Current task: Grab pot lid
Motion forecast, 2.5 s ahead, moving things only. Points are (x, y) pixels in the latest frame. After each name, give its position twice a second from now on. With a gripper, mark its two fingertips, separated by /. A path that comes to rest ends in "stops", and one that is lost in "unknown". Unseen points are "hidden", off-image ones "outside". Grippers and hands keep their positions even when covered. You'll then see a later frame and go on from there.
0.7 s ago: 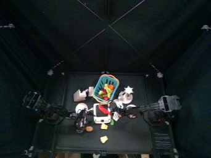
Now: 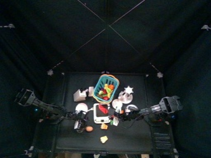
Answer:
robot's left gripper: (92, 118)/(91, 125) (84, 123)/(81, 130) (82, 121)/(80, 128) (83, 120)/(80, 127) (83, 120)/(81, 126) (83, 120)/(81, 126)

